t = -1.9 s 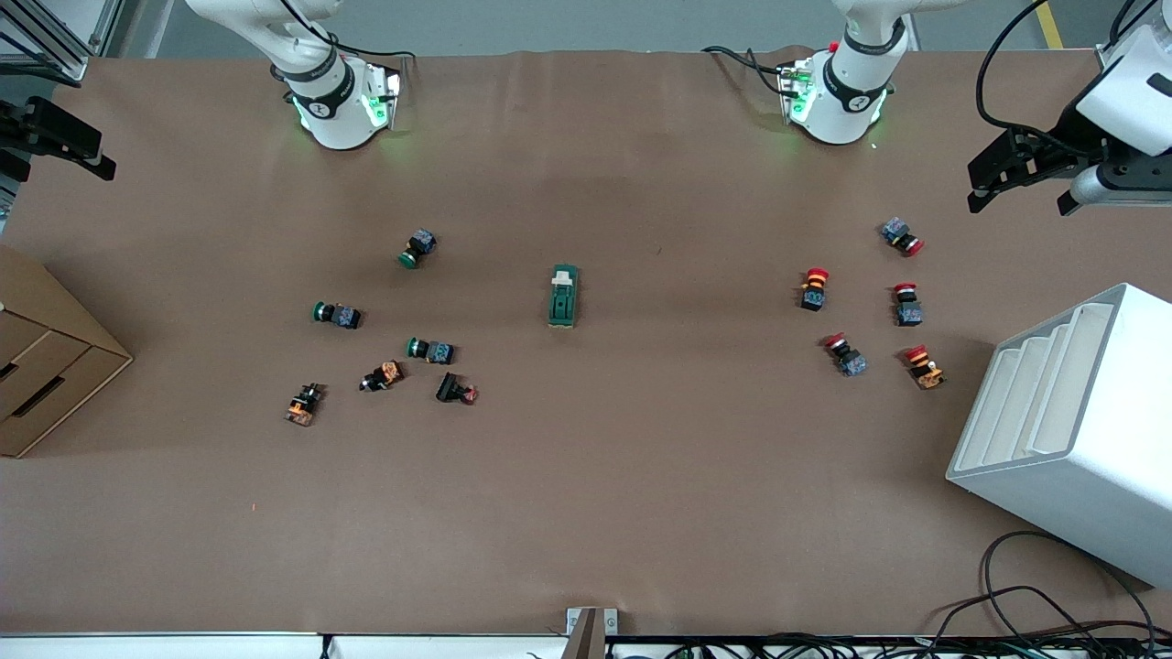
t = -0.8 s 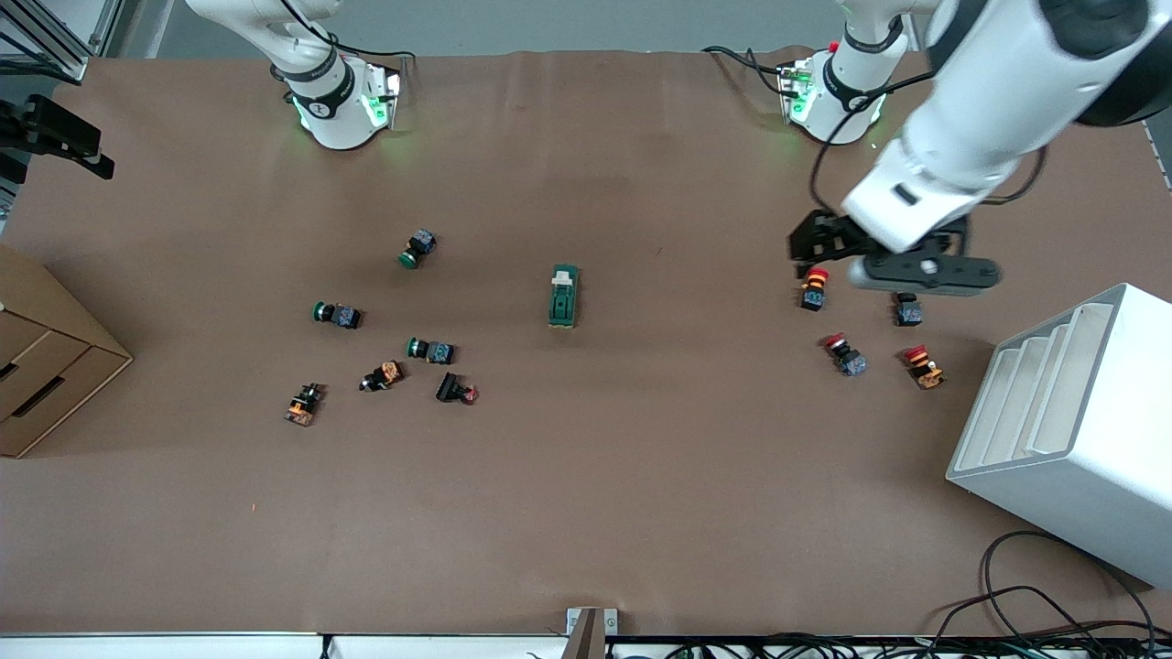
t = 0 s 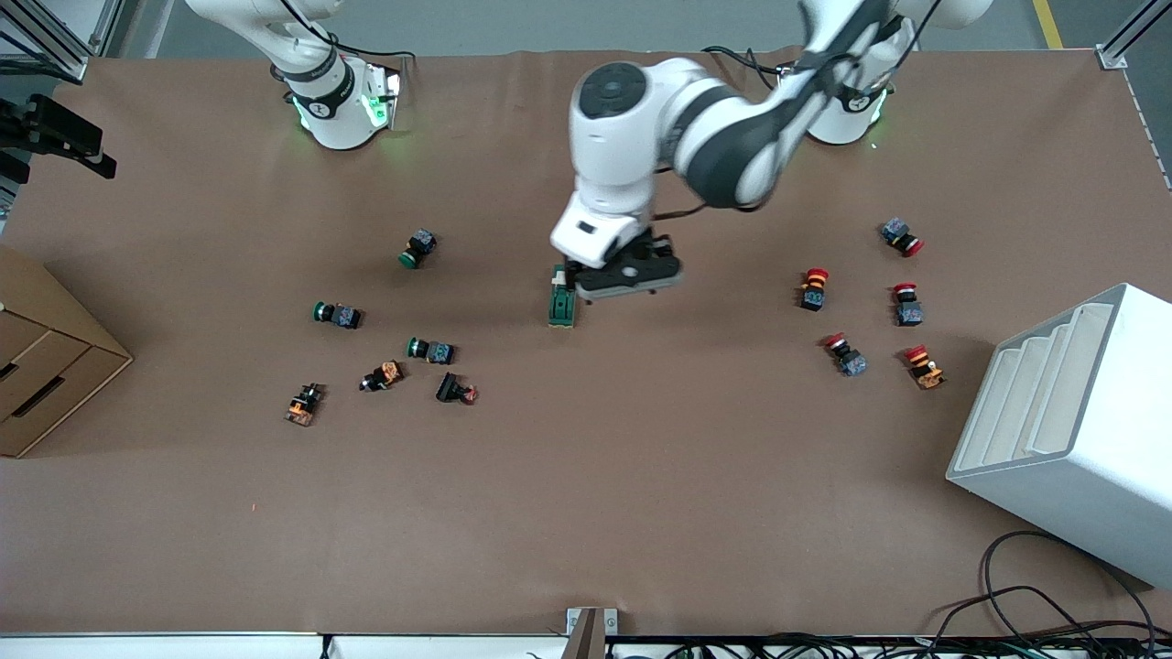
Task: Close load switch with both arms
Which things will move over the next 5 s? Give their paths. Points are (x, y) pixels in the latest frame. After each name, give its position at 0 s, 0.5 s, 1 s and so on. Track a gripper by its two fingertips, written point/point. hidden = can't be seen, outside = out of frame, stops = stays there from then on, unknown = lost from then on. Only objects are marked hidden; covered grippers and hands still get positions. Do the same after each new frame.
robot's left gripper: (590, 300)/(649, 290) (541, 307)/(591, 296) (529, 297)/(576, 290) (540, 295)/(585, 290) (542, 292)/(587, 291) (542, 293)/(587, 293) (543, 292)/(588, 292) stops
robot's right gripper: (30, 175)/(111, 171) (29, 175)/(110, 171) (61, 212)/(137, 208) (120, 275)/(187, 278) (249, 266)/(305, 298) (392, 292)/(426, 338) (489, 300)/(505, 351) (527, 298)/(534, 348) (549, 280)/(554, 328) (562, 264)/(564, 310) (560, 261)/(562, 305)

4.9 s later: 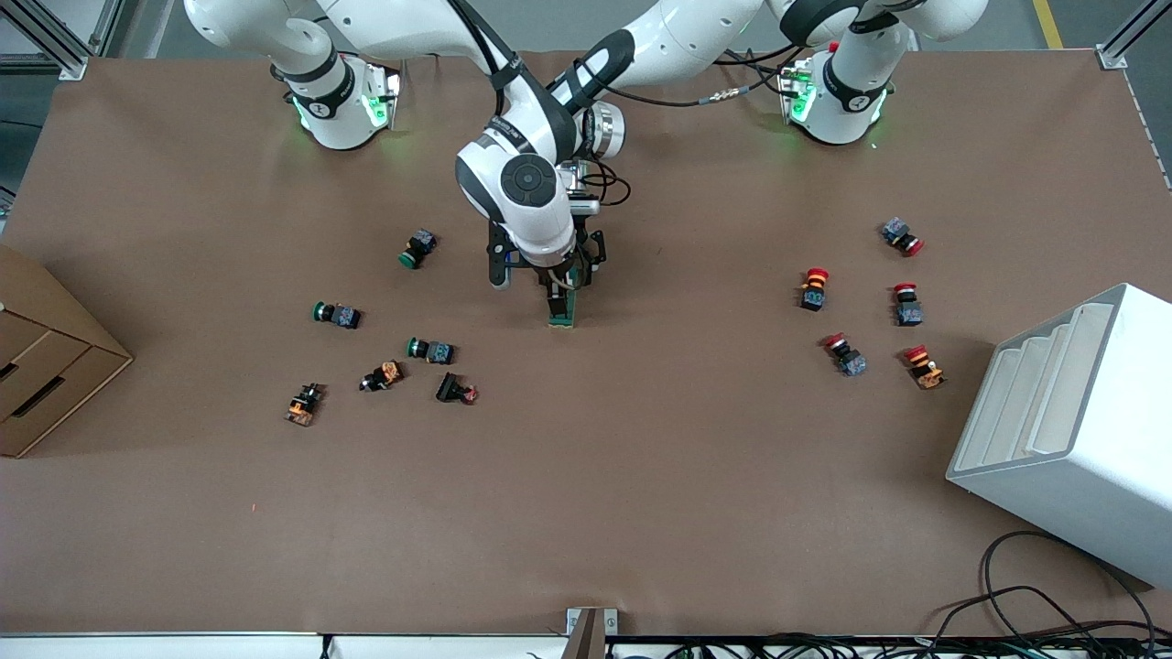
robot's right gripper: (559, 262)/(561, 306) (565, 262)/(568, 304) (564, 269)/(567, 311) (563, 276)/(566, 317) (562, 284)/(565, 326) (555, 305)/(555, 348) (555, 312)/(555, 355) (557, 320)/(557, 363) (551, 333)/(551, 378) (439, 348)/(464, 393) (259, 326)/(312, 349)

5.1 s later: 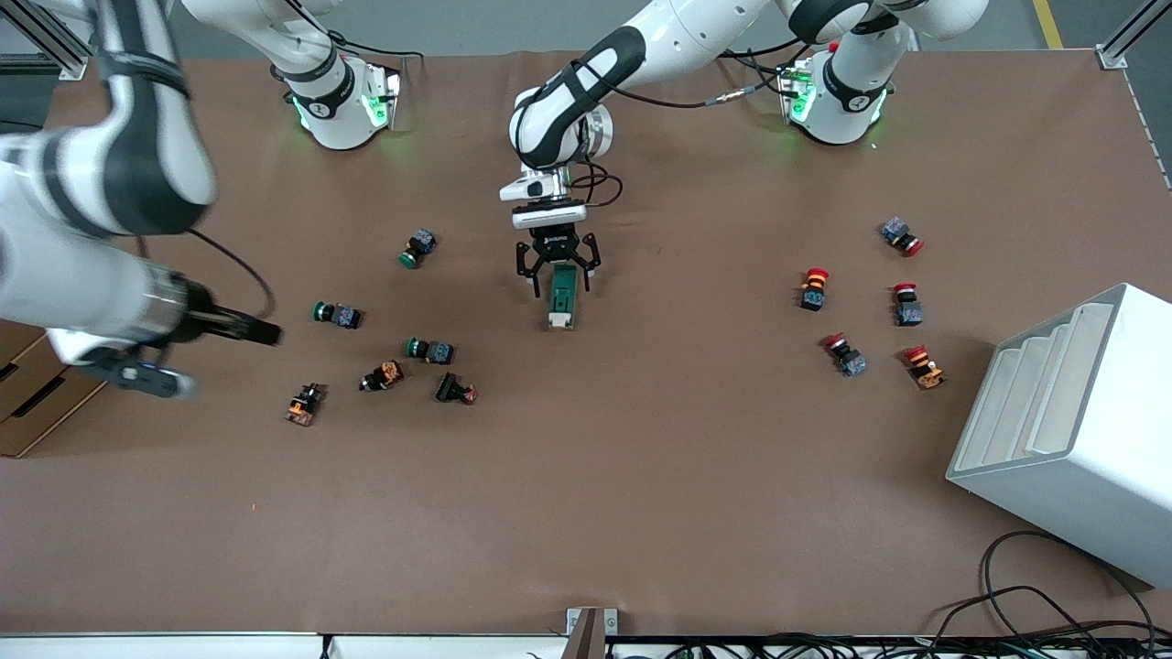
robot's left gripper: (540, 297)/(586, 291) (536, 309)/(583, 299) (551, 348)/(602, 333) (628, 401)/(689, 385) (748, 425)/(813, 405) (849, 391)/(922, 374) (983, 314)/(1070, 311) (1014, 223)/(1108, 225) (1032, 198)/(1124, 199) (1029, 197)/(1118, 199) (999, 196)/(1086, 199)
robot's right gripper: (219, 321)/(276, 336) (92, 283)/(160, 285) (41, 264)/(116, 264) (62, 257)/(134, 258) (60, 230)/(134, 230) (51, 182)/(128, 182) stops

